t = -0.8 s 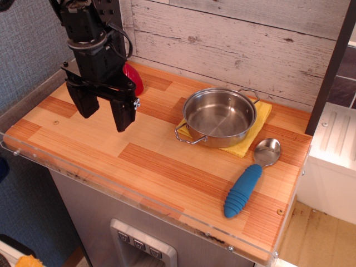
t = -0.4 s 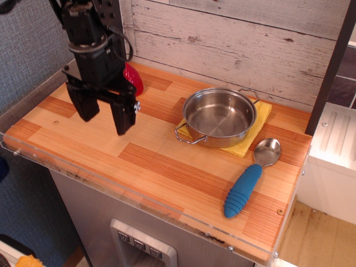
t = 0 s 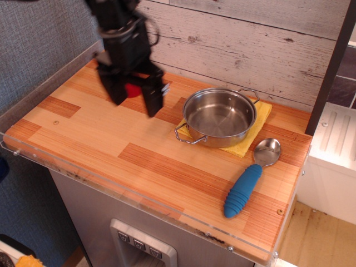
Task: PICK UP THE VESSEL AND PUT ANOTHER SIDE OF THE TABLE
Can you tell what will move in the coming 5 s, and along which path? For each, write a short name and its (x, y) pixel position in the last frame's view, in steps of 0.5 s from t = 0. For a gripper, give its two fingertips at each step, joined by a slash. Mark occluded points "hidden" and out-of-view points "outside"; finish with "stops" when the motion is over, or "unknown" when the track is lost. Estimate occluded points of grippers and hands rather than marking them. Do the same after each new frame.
steel pot with two handles: (219, 117) (219, 117) (219, 117) (219, 117) (222, 120) (236, 106) (209, 100) (142, 116) (126, 127) (112, 131) (107, 131)
yellow cloth: (225, 121) (225, 121) (225, 121) (225, 121) (229, 122) (232, 124) stops
black robot gripper: (119, 103)/(152, 116) (148, 98)/(181, 109) (173, 102)/(205, 113) (178, 109)/(202, 119) (186, 115)/(194, 118) (199, 104)/(206, 107) (172, 99)/(179, 101) (108, 110)/(115, 112) (94, 120)/(102, 123) (75, 123)/(89, 127) (73, 105)/(96, 114)

